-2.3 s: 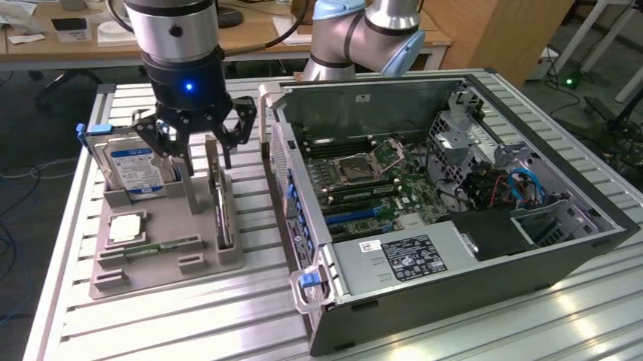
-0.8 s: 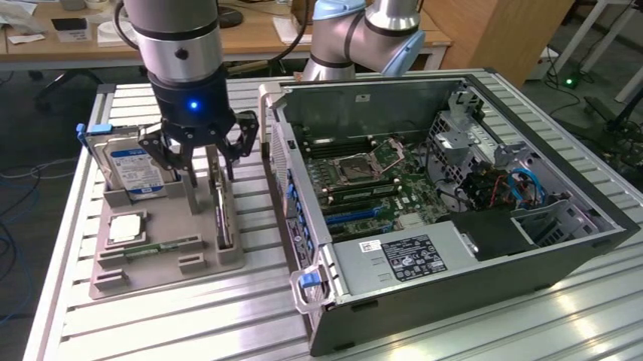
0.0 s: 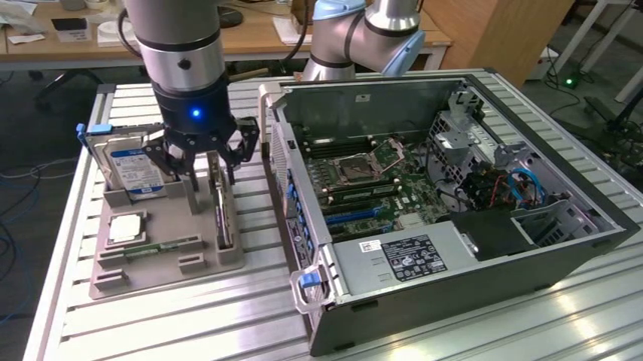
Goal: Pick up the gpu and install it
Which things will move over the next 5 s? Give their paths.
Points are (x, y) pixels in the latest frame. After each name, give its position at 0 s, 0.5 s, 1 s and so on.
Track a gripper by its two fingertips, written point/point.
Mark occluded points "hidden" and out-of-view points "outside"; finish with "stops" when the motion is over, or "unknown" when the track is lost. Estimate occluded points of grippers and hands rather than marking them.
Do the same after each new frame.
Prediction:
gripper: (230, 182)/(197, 188) (230, 185)/(198, 191) (231, 188)/(199, 194) (232, 190)/(200, 196) (234, 192)/(202, 198) (234, 195)/(203, 201) (235, 198)/(204, 203) (235, 200)/(204, 205) (235, 201)/(204, 207) stops

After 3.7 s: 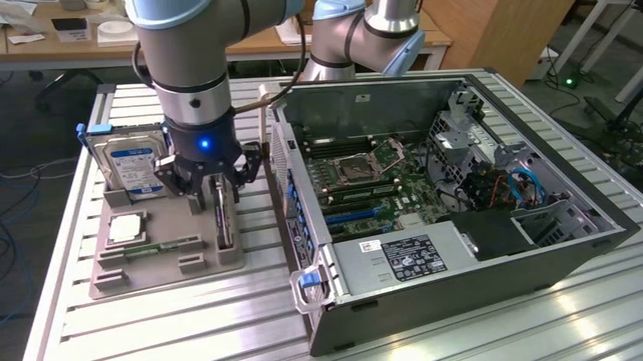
gripper: (235, 200)/(204, 206) (235, 202)/(205, 208) (235, 204)/(205, 210) (235, 206)/(206, 211) (235, 208)/(206, 213) (236, 209)/(207, 214) (236, 212)/(207, 216) stops

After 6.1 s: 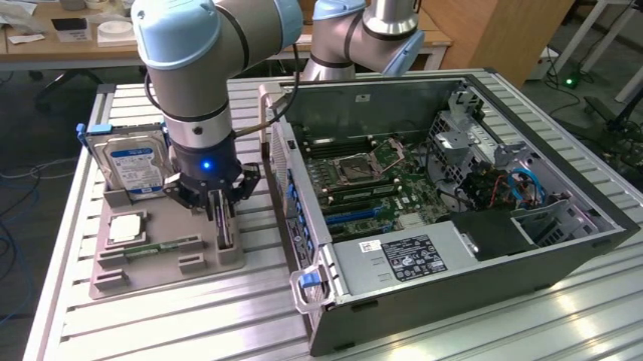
graphics card: (221, 206) (221, 206) (221, 206) (221, 205) (221, 204) (220, 204) (220, 203) (219, 198) (217, 191) (215, 185) (215, 183)
gripper: (231, 214)/(211, 217) (231, 214)/(212, 217) (228, 215)/(214, 217) (227, 215)/(215, 217) (227, 215)/(215, 217) (227, 215)/(215, 217) (227, 213)/(215, 214) (226, 209)/(214, 210) (224, 194)/(211, 196) stops

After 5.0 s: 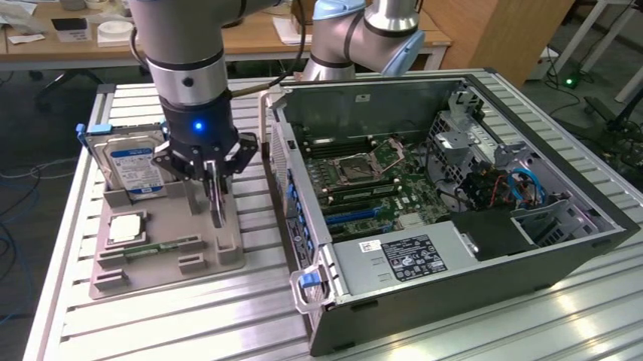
graphics card: (215, 183) (214, 179) (213, 174) (212, 169) (211, 163) (210, 156) (209, 149) (208, 142) (207, 134) (205, 126) (204, 118)
gripper: (223, 191)/(210, 193) (222, 187)/(209, 189) (222, 182)/(208, 184) (221, 177)/(207, 179) (220, 171)/(206, 173) (219, 164)/(205, 166) (218, 158)/(204, 159) (217, 151)/(202, 153) (216, 144)/(201, 146) (215, 137)/(200, 138) (214, 130)/(198, 131)

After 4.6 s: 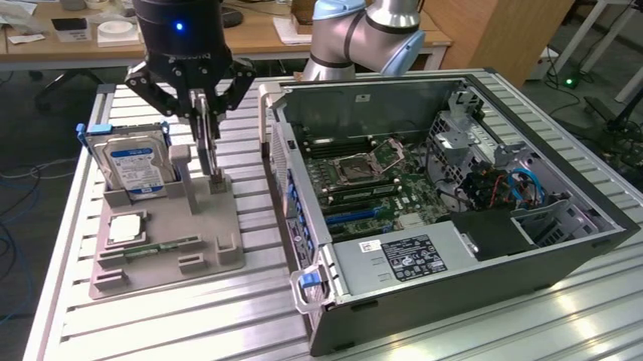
graphics card: (205, 124) (203, 116) (202, 108) (200, 100) (202, 99) (204, 97) (205, 96) (208, 94) (211, 94) (215, 93) (219, 93)
gripper: (215, 135)/(199, 137) (213, 128)/(198, 129) (212, 120)/(196, 121) (211, 113)/(195, 115) (210, 108)/(194, 109) (210, 107)/(194, 109) (214, 107)/(197, 108) (218, 107)/(201, 108) (221, 107)/(204, 108) (224, 106)/(208, 108) (228, 106)/(212, 107)

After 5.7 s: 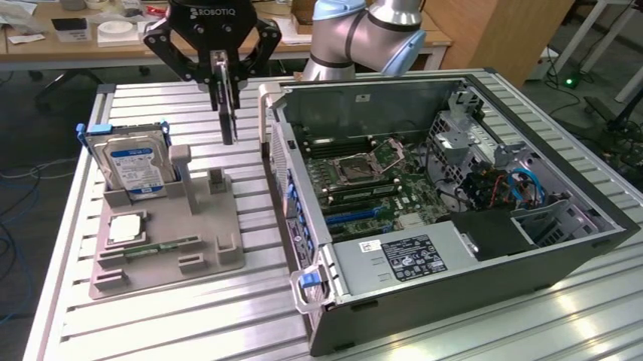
graphics card: (225, 93) (229, 93) (232, 93) (236, 93) (240, 93) (243, 93) (247, 93) (252, 93) (257, 93) (261, 93) (264, 93)
gripper: (234, 106)/(218, 107) (239, 105)/(223, 107) (242, 106)/(227, 107) (243, 106)/(228, 107) (246, 106)/(230, 107) (250, 106)/(234, 107) (254, 105)/(239, 107) (258, 105)/(243, 106) (262, 105)/(247, 106) (265, 105)/(250, 106) (270, 104)/(254, 105)

